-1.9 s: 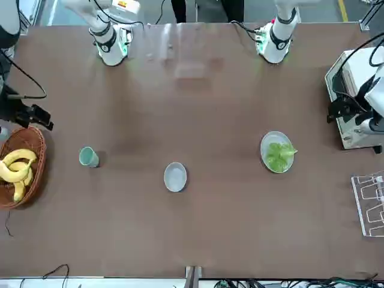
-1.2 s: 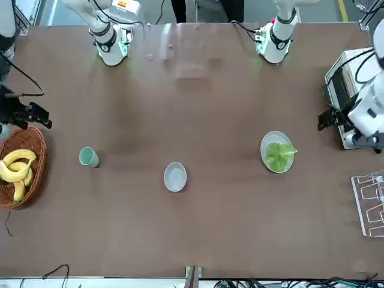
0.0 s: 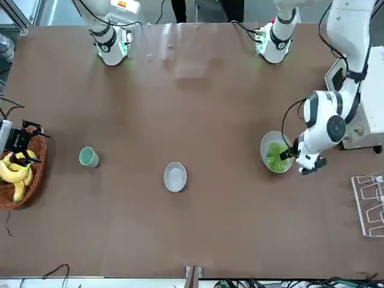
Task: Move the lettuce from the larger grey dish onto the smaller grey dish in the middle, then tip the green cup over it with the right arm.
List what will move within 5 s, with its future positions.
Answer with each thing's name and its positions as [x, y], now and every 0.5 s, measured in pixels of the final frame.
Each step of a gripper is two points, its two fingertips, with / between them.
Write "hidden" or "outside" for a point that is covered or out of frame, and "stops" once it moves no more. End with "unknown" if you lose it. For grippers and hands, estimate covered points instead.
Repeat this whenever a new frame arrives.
green lettuce leaf: [280, 156] [280, 156] [279, 156] [279, 156] [275, 152] [241, 156] [204, 161] [185, 171] [178, 172] [177, 175] [176, 178]
left gripper: [50, 137]/[40, 162] [65, 143]/[59, 167] [73, 148]/[67, 170] [81, 150]/[75, 172] [83, 148]/[79, 170] [85, 148]/[80, 170] [85, 149]/[81, 172] [86, 149]/[82, 172] [88, 148]/[85, 172] [92, 150]/[88, 172] [95, 153]/[92, 173]
right gripper: [280, 155]/[282, 160] [279, 155]/[281, 160] [278, 157]/[281, 161] [280, 157]/[282, 161] [275, 152]/[278, 157] [240, 156]/[243, 161] [201, 161]/[204, 165] [182, 168]/[185, 172] [175, 168]/[178, 173] [174, 170]/[178, 175] [176, 173]/[180, 178]

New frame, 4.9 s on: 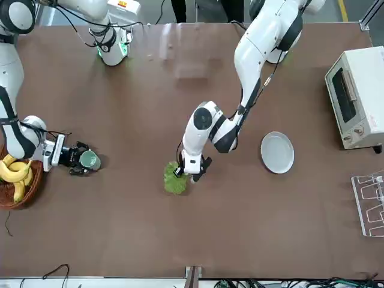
green cup: [91, 160] [93, 169] [95, 178] [102, 182] [116, 181] [129, 180] [144, 174] [154, 168] [158, 166] [161, 164] [164, 166]
left gripper: [95, 151]/[91, 172] [98, 160]/[94, 180] [101, 169]/[96, 189] [108, 174]/[102, 193] [121, 172]/[114, 191] [135, 171]/[125, 188] [149, 164]/[140, 181] [159, 159]/[150, 175] [163, 156]/[154, 171] [167, 154]/[157, 167] [170, 156]/[159, 168]
right gripper: [174, 172]/[178, 177] [185, 175]/[190, 180] [197, 178]/[201, 183] [223, 174]/[226, 180] [271, 161]/[274, 167] [319, 148]/[321, 154] [331, 131]/[332, 137] [333, 117]/[334, 123] [332, 109]/[333, 115] [331, 101]/[332, 107] [321, 107]/[322, 113]

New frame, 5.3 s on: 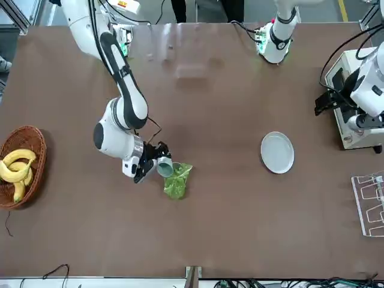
green cup: [165, 166] [165, 168] [164, 169] [165, 169] [166, 167] [167, 164] [168, 162] [168, 160] [168, 158] stops
left gripper: [171, 157]/[160, 168] [171, 159]/[161, 169] [171, 160]/[161, 169] [171, 160]/[161, 169] [172, 158]/[163, 167] [173, 155]/[165, 164] [174, 155]/[167, 163] [175, 154]/[168, 161] [175, 154]/[170, 159] [176, 154]/[172, 158] [175, 155]/[172, 157]

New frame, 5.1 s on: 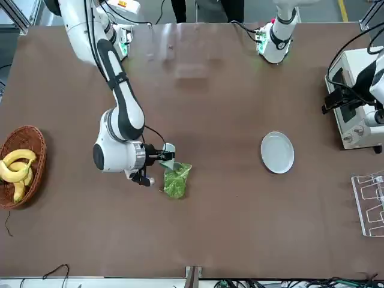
green cup: [167, 157] [162, 163] [148, 173] [131, 167] [114, 158] [104, 153] [98, 152] [93, 151] [90, 151] stops
left gripper: [175, 155]/[172, 157] [169, 156]/[163, 162] [151, 163]/[144, 178] [134, 157]/[128, 175] [117, 148]/[114, 168] [107, 144]/[105, 164] [102, 143]/[99, 163] [97, 142]/[93, 162] [93, 141]/[88, 163] [88, 142]/[82, 164] [79, 147]/[72, 169]
right gripper: [322, 108]/[324, 114] [320, 101]/[322, 107] [320, 99]/[322, 105] [321, 99]/[322, 105] [321, 99]/[323, 105] stops

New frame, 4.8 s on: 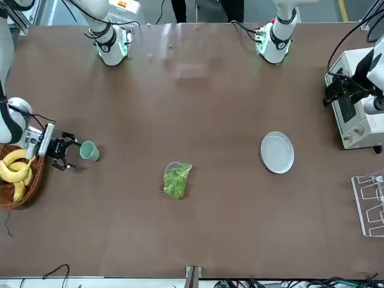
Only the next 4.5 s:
left gripper: [82, 145]/[76, 167] [75, 150]/[67, 173] [72, 160]/[62, 183] [73, 164]/[63, 183] [74, 161]/[68, 174] [75, 159]/[73, 166] [68, 137]/[67, 142] [68, 116]/[67, 122] [69, 118]/[67, 124] [70, 122]/[68, 128]

